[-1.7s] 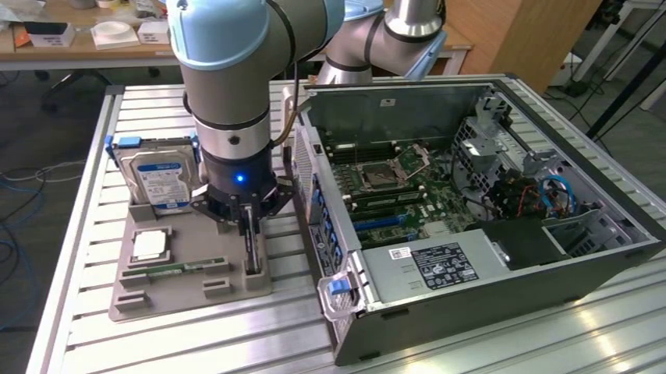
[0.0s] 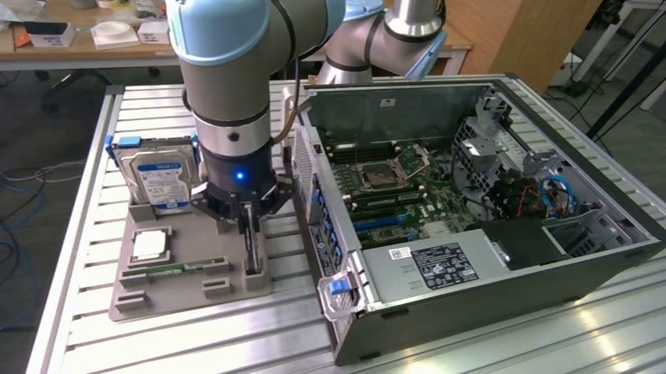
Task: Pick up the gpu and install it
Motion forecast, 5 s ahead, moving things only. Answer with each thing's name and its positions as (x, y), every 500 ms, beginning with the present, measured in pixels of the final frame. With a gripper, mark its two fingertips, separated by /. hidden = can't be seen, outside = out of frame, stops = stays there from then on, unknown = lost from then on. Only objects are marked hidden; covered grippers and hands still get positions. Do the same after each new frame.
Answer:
graphics card: (250, 235) (250, 232) (250, 230) (249, 228) (249, 224) (249, 222) (248, 219) (248, 215) (248, 212) stops
gripper: (255, 229)/(243, 230) (254, 226)/(243, 228) (254, 224)/(243, 226) (254, 222)/(242, 223) (254, 219)/(242, 220) (253, 216)/(242, 217) (253, 213)/(241, 214) (253, 210)/(241, 211) (253, 207)/(241, 208) stops

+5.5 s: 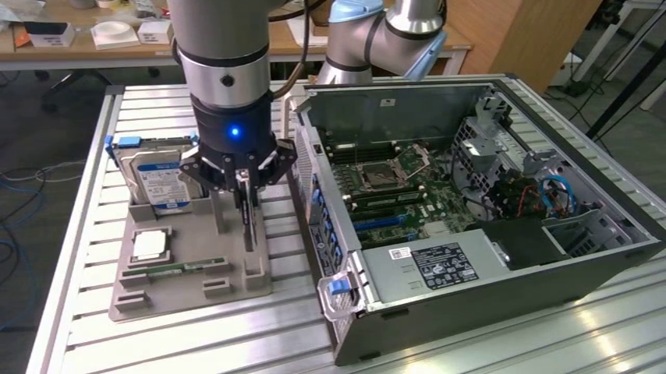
graphics card: (247, 208) (246, 206) (246, 204) (246, 202) (246, 200) (246, 196) (245, 192) (245, 189) (245, 186) stops
gripper: (252, 202)/(240, 204) (252, 202)/(240, 203) (252, 200)/(240, 201) (252, 197)/(239, 199) (252, 195)/(239, 196) (251, 192)/(239, 193) (251, 188)/(238, 190) (251, 185)/(238, 186) (251, 182)/(237, 183) stops

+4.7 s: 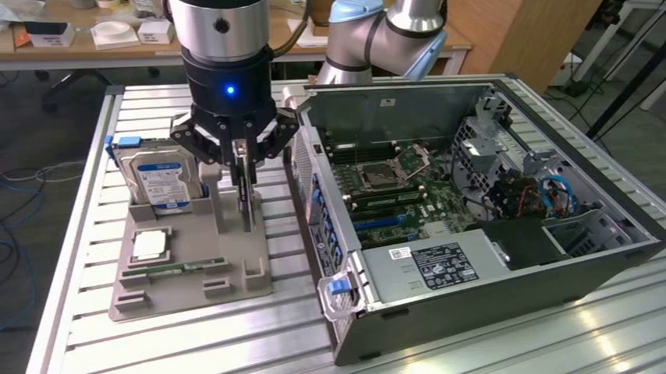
graphics card: (245, 183) (245, 183) (244, 181) (243, 179) (243, 176) (243, 173) (243, 170) (243, 166) (242, 162) (242, 159) (241, 155)
gripper: (250, 179)/(237, 181) (250, 179)/(237, 180) (250, 179)/(237, 180) (250, 176)/(237, 177) (250, 173)/(236, 175) (250, 170)/(236, 172) (249, 167)/(236, 168) (249, 164)/(235, 165) (249, 161)/(235, 162) (249, 157)/(234, 158) (248, 153)/(234, 154)

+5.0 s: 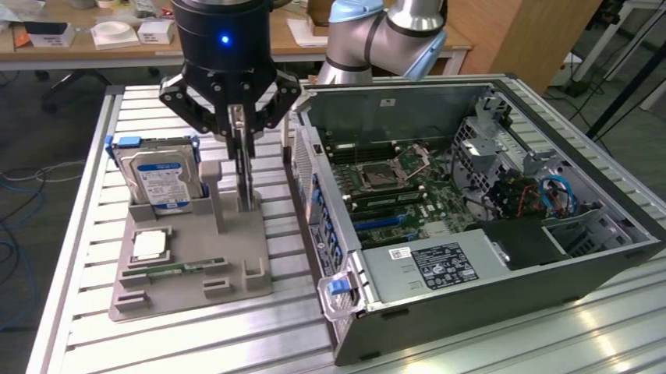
graphics card: (241, 155) (241, 151) (241, 148) (241, 145) (240, 142) (240, 138) (240, 134) (240, 130) (240, 126) stops
gripper: (248, 153)/(234, 154) (248, 150)/(234, 151) (248, 147)/(233, 148) (248, 144)/(233, 145) (247, 142)/(232, 143) (247, 138)/(232, 139) (247, 133)/(231, 134) (246, 128)/(231, 129) (246, 123)/(230, 124) stops

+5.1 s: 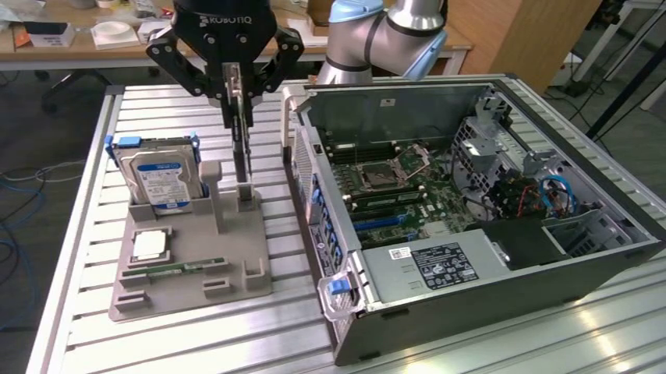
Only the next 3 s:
graphics card: (239, 123) (243, 122) (248, 121) (255, 121) (261, 121) (268, 121) (273, 121)
gripper: (246, 122)/(230, 123) (249, 122)/(233, 123) (255, 122)/(239, 122) (261, 121)/(246, 122) (267, 121)/(252, 122) (273, 120)/(258, 121) (278, 120)/(263, 121)

